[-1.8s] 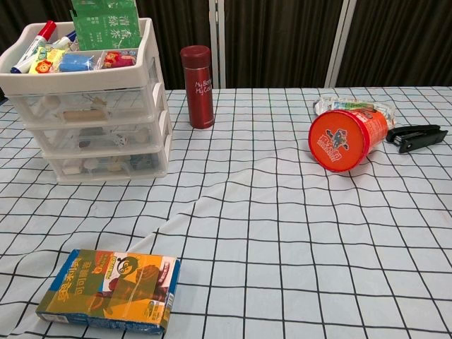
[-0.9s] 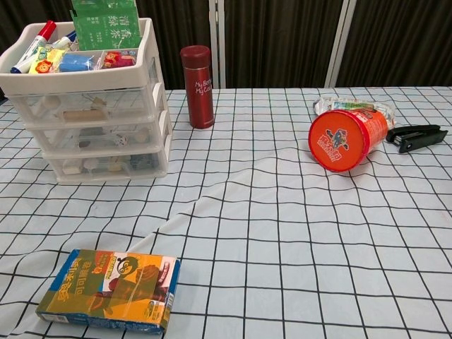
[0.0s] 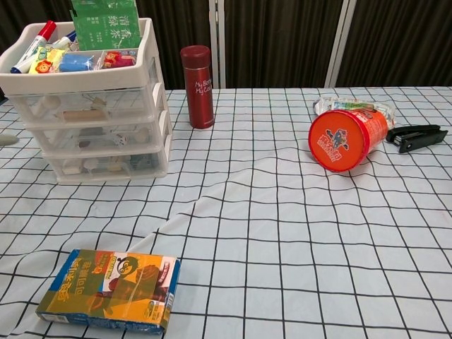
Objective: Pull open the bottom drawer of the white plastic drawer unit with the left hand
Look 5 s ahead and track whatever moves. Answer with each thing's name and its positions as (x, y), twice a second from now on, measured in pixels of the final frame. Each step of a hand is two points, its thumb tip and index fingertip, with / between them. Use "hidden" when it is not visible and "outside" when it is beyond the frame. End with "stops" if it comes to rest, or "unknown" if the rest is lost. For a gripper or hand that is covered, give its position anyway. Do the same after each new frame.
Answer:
left robot hand: (0, 162)/(18, 140) (36, 177)/(70, 160) (63, 177)/(93, 162) (87, 177)/(112, 165) (96, 178)/(119, 169) (103, 176)/(124, 169) (106, 176)/(128, 171) (106, 179)/(128, 176) (99, 187)/(124, 187) (78, 183)/(108, 179) (32, 155)/(68, 144)

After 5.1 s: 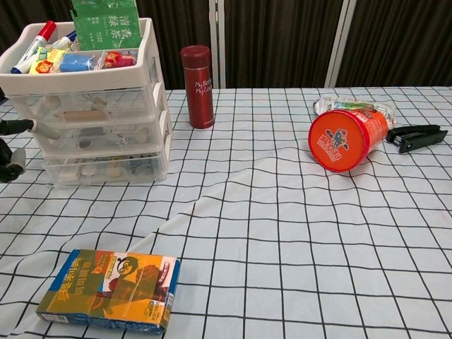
clear plastic drawer: (109, 156) (109, 156) (109, 156) (109, 157) (107, 160) (99, 186) stops
black binder clip: (141, 165) (141, 165) (141, 165) (141, 165) (141, 169) (134, 196) stops
white eraser with barcode: (70, 171) (70, 171) (70, 171) (70, 172) (69, 174) (57, 200) stops
small white round item: (88, 169) (88, 169) (88, 169) (88, 170) (86, 174) (74, 206) stops
yellow eraser: (114, 168) (114, 168) (114, 168) (114, 169) (113, 171) (105, 198) stops
left robot hand: (22, 149)/(59, 137) (28, 163)/(60, 154) (29, 167)/(61, 162) (32, 170)/(62, 165) (30, 172)/(61, 169) (24, 175)/(43, 195) (17, 180)/(49, 191) (13, 178)/(49, 180) (33, 173)/(53, 154) (49, 182)/(76, 143) (79, 184)/(114, 138)

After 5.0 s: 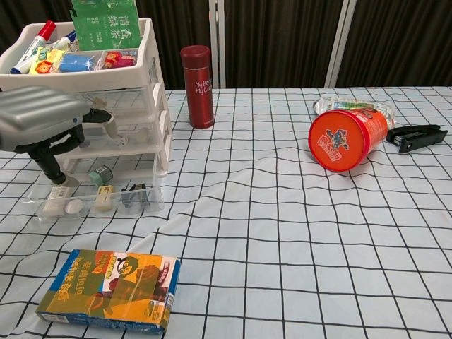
left robot hand: (79, 184)/(114, 138) (76, 192)/(120, 143) (91, 188)/(119, 162) (93, 183)/(116, 162) (97, 182)/(120, 162) (105, 192)/(129, 177) (110, 192)/(135, 179) (115, 193)/(136, 182) (118, 193)/(136, 183) (114, 193)/(131, 185) (111, 194)/(127, 188)

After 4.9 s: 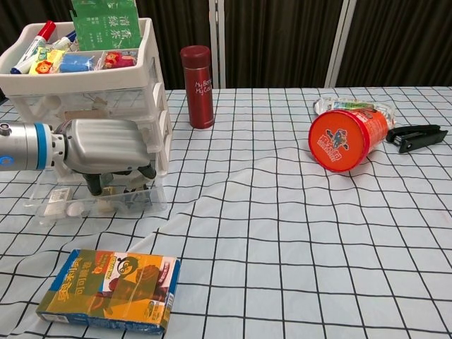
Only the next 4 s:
black binder clip: (136, 196) (137, 197) (137, 197) (134, 198) (129, 194) (123, 181) (79, 162) (16, 160) (1, 173)
left robot hand: (111, 194)/(127, 188) (114, 194)/(126, 190) (119, 193)/(126, 192) (121, 193)/(124, 193) (116, 191)/(119, 189) (108, 181)/(112, 176) (63, 159)/(65, 155) (11, 155)/(11, 152) outside

